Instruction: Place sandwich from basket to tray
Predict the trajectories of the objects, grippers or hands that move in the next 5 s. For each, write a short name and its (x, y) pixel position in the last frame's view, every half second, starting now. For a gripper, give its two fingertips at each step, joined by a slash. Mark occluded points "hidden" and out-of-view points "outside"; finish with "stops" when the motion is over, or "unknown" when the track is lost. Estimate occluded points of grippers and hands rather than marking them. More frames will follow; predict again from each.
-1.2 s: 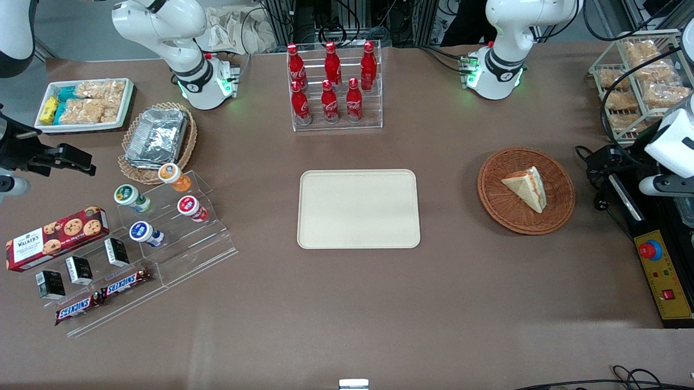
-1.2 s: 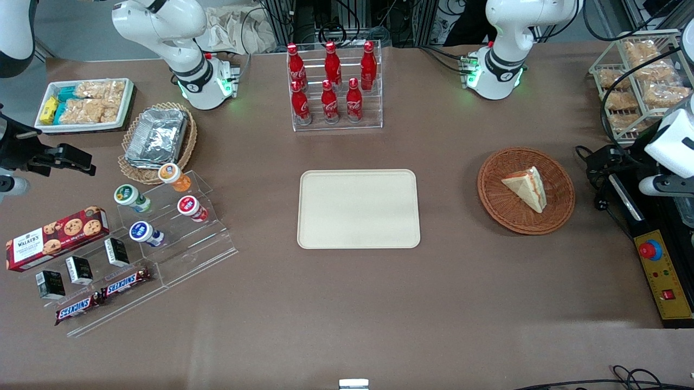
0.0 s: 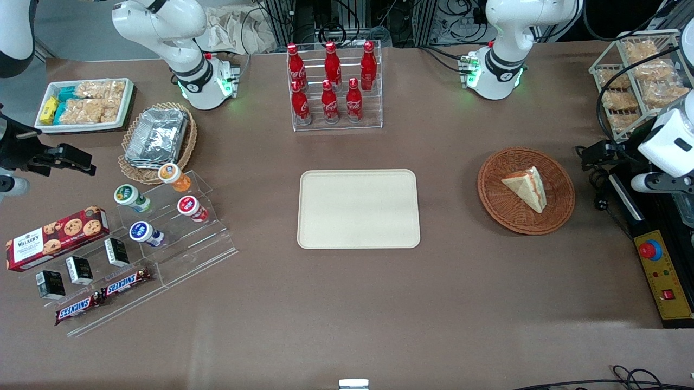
triangular sandwich: (527, 187) (527, 187) (527, 187) (527, 187) (527, 187) (527, 187) (527, 187) (531, 186) (541, 180) (511, 183) (454, 196)
gripper: (584, 168)/(628, 168) (571, 166)/(612, 164) (555, 174)/(586, 160) (534, 177)/(559, 160) (527, 180)/(547, 162) (517, 188)/(535, 170) (514, 190)/(528, 176) (523, 184)/(529, 178) (544, 172)/(552, 166) (502, 174)/(513, 170) (442, 186)/(453, 185)

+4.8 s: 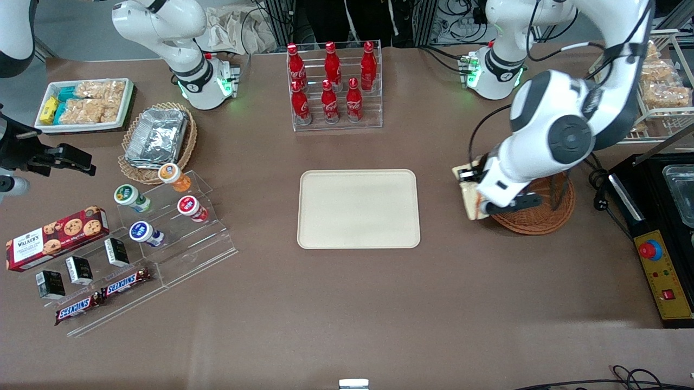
triangular sandwich: (473, 191) (424, 204) (407, 208) stops
gripper: (467, 179)/(478, 177) (415, 192)/(426, 192) (404, 198)/(414, 198) (399, 198)/(409, 198) (393, 200)/(415, 200) (392, 206)/(423, 204) (416, 204)/(449, 200) (479, 201)/(515, 197) (534, 194)/(574, 194) (577, 187)/(618, 189) (605, 179)/(649, 180)

